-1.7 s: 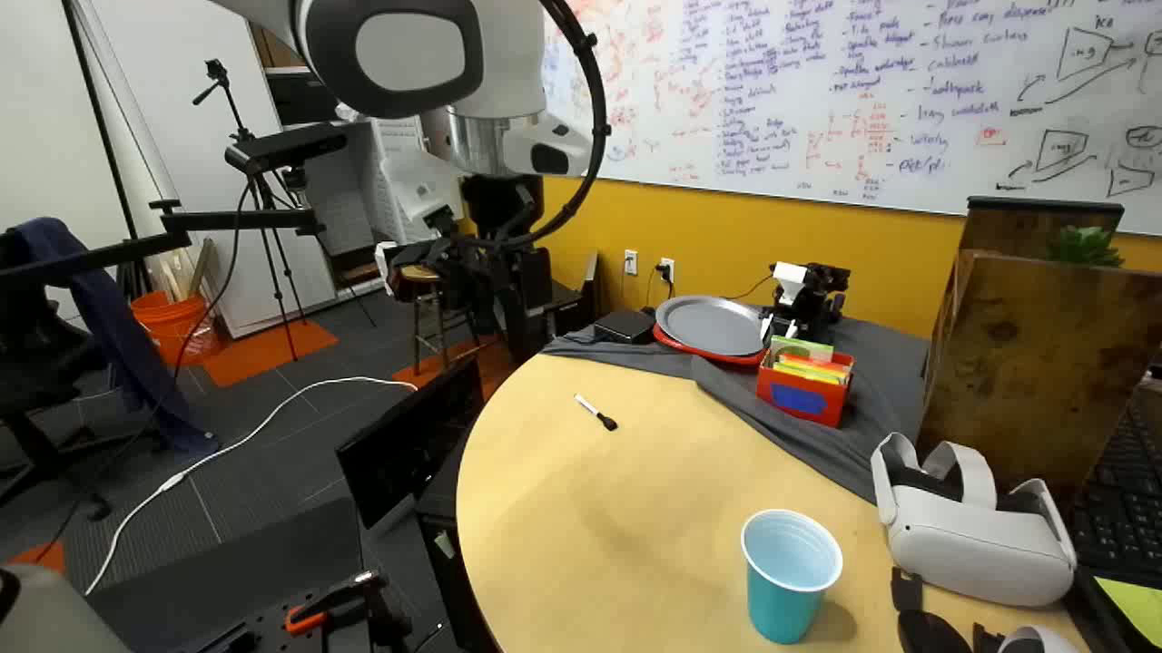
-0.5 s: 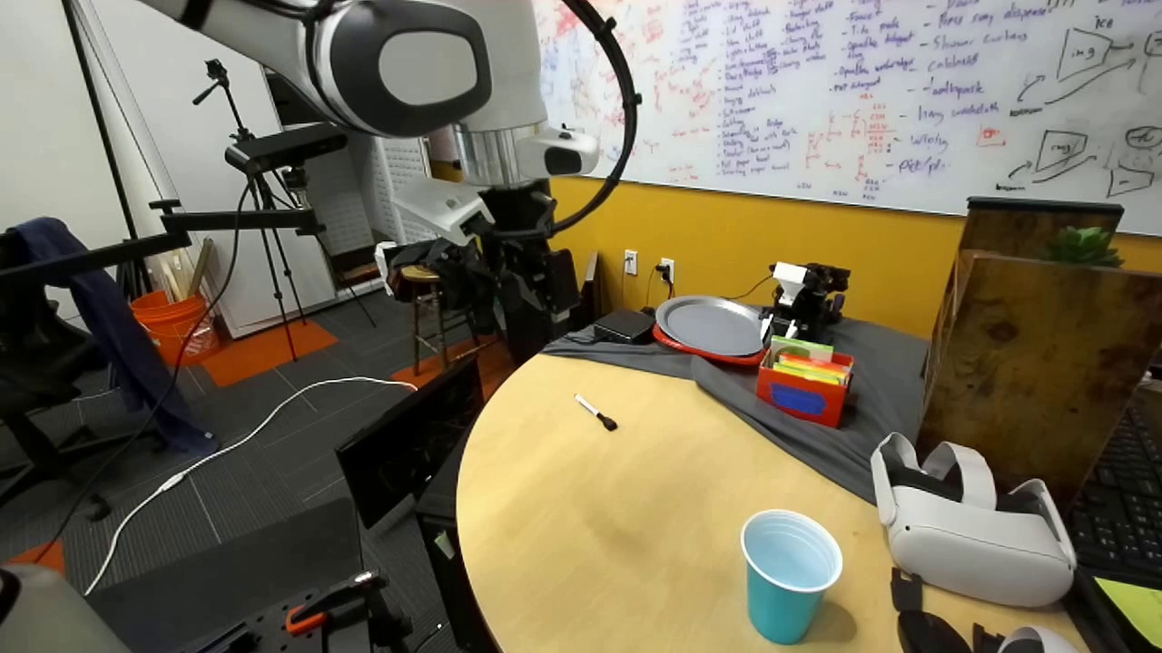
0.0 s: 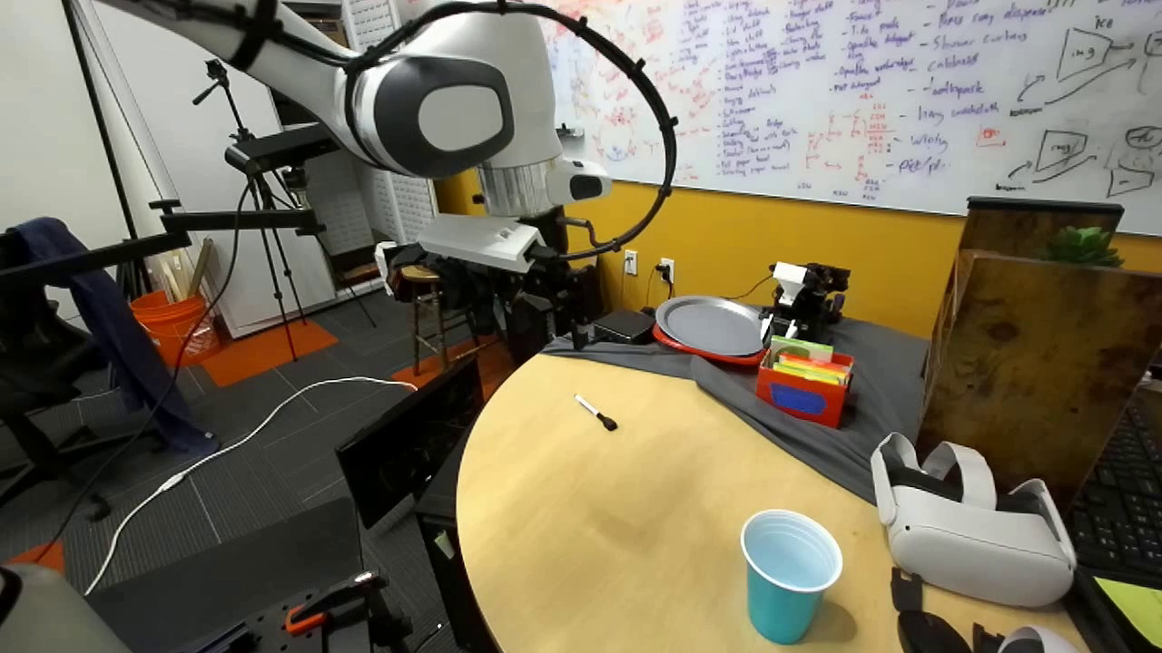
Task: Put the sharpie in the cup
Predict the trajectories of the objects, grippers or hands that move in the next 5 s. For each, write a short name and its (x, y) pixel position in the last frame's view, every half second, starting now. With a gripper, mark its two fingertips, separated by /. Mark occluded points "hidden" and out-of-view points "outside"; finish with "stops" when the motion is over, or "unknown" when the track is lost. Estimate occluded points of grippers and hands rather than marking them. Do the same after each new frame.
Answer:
gripper: (581, 345)/(528, 329) (602, 348)/(539, 345) (597, 349)/(536, 356) (575, 353)/(521, 366) (572, 356)/(519, 368) (580, 352)/(528, 366) (580, 361)/(532, 378) (582, 361)/(540, 380) (595, 374)/(558, 396) (597, 381)/(558, 403) (597, 389)/(558, 410)

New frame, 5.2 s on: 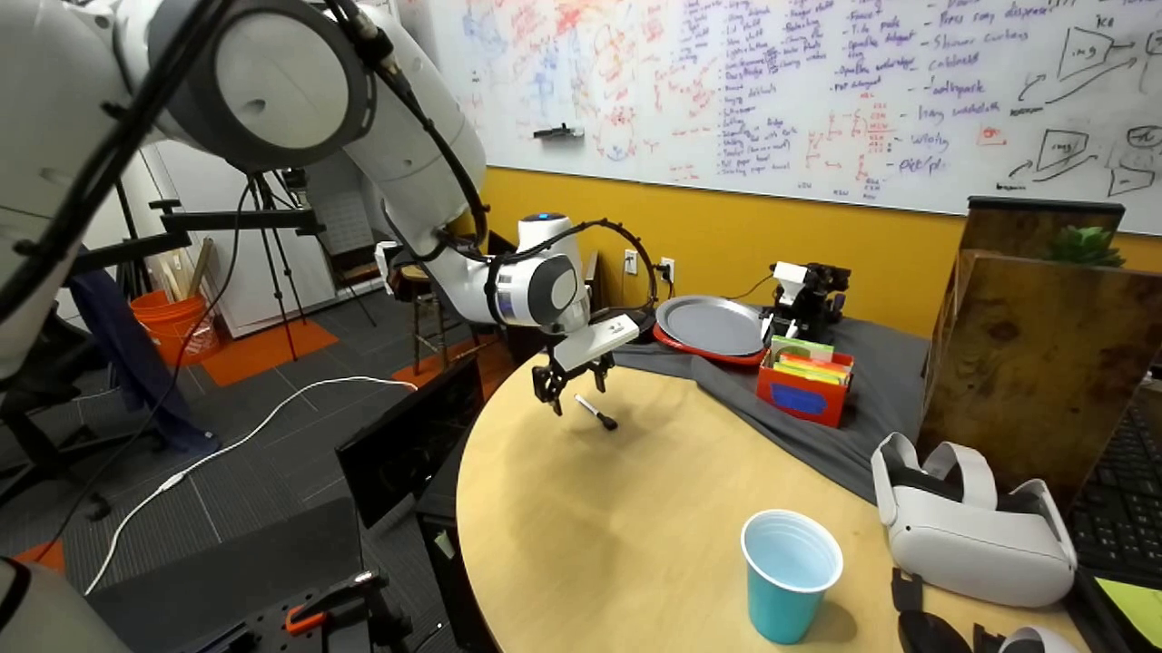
white sharpie with black cap: (597, 412) (597, 412) (597, 412) (597, 412) (597, 412) (598, 412) (600, 402) (600, 382) (600, 364) (603, 349) (626, 332)
gripper: (600, 390)/(561, 412) (608, 392)/(570, 414) (611, 393)/(577, 413) (611, 398)/(582, 414) (609, 402)/(585, 415) (601, 407)/(596, 410) (602, 402)/(597, 405) (604, 377)/(600, 379) (604, 364)/(599, 366) (606, 349)/(600, 351) (628, 335)/(622, 337)

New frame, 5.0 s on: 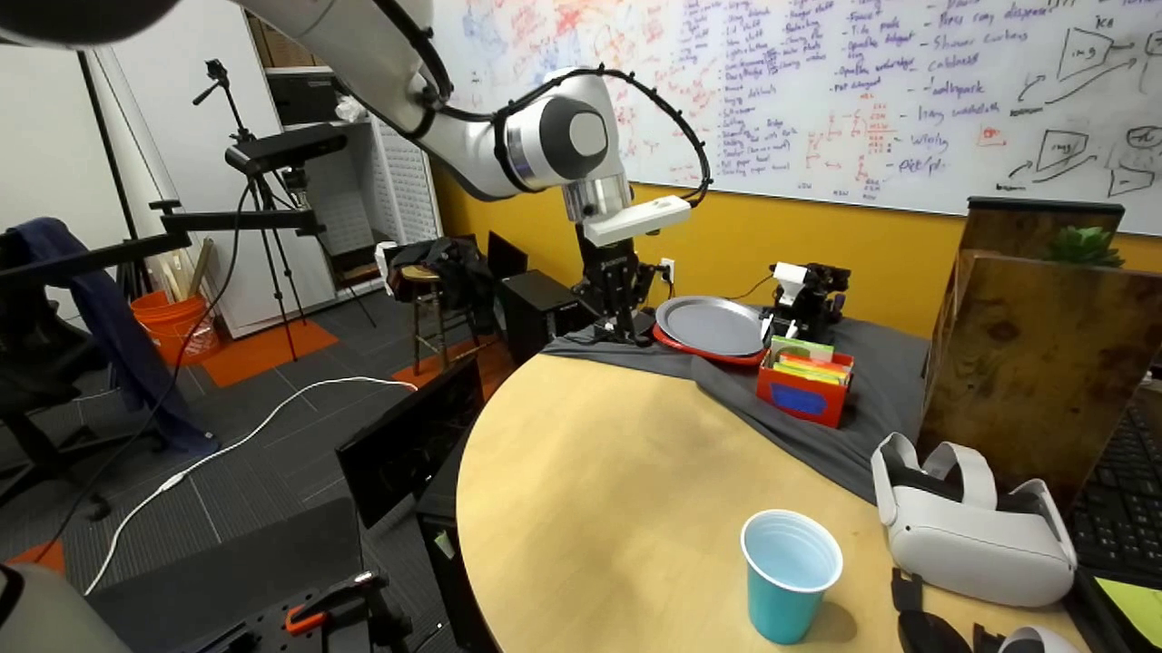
white sharpie with black cap: (626, 332) (652, 320) (678, 324) (704, 330) (731, 338) (766, 359) (792, 384) (809, 407) (820, 442) (829, 480) (837, 513)
gripper: (628, 335)/(622, 337) (653, 319)/(646, 322) (676, 311)/(670, 314) (703, 320)/(697, 323) (729, 338)/(722, 341) (762, 360)/(754, 363) (787, 386)/(780, 390) (804, 408)/(796, 412) (819, 441)/(810, 445) (824, 482)/(815, 487) (832, 515)/(823, 520)

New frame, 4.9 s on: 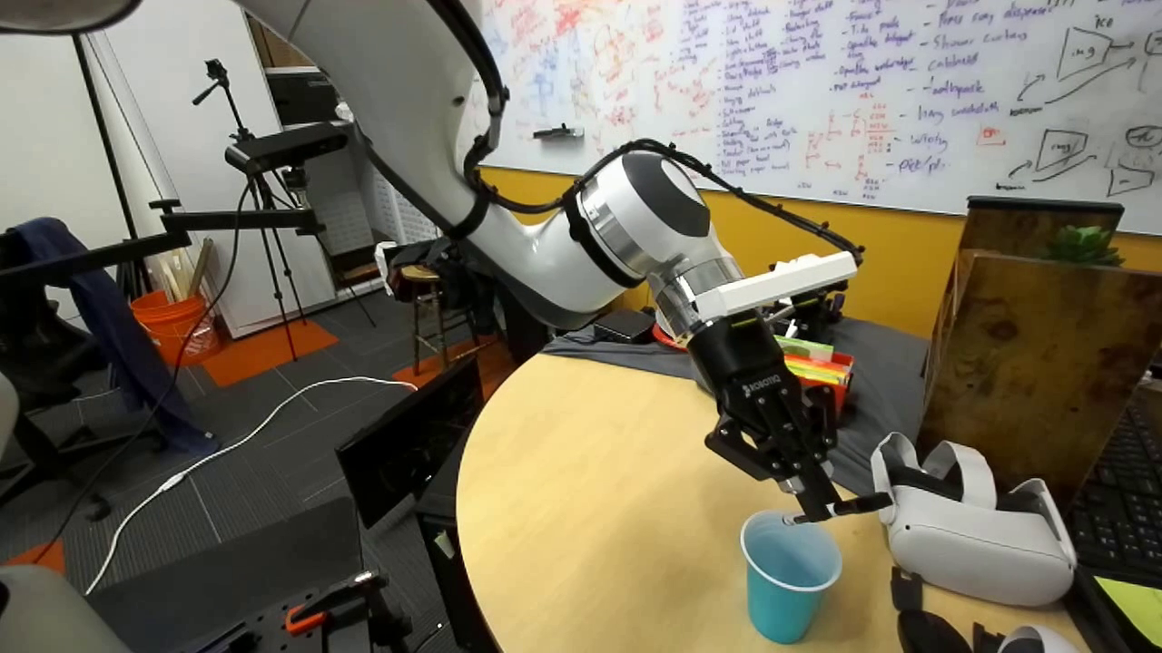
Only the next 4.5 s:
white sharpie with black cap: (837, 511) (839, 525) (835, 533) (831, 541) (820, 556) (794, 588) (790, 596) stops
gripper: (832, 512)/(823, 517) (837, 527)/(828, 533) (828, 533)/(820, 539) (827, 540)/(819, 545) (820, 547)/(813, 553) (830, 529)/(796, 555) (841, 494)/(785, 536) (842, 447)/(787, 491) (840, 395)/(789, 442) (833, 368)/(784, 416)

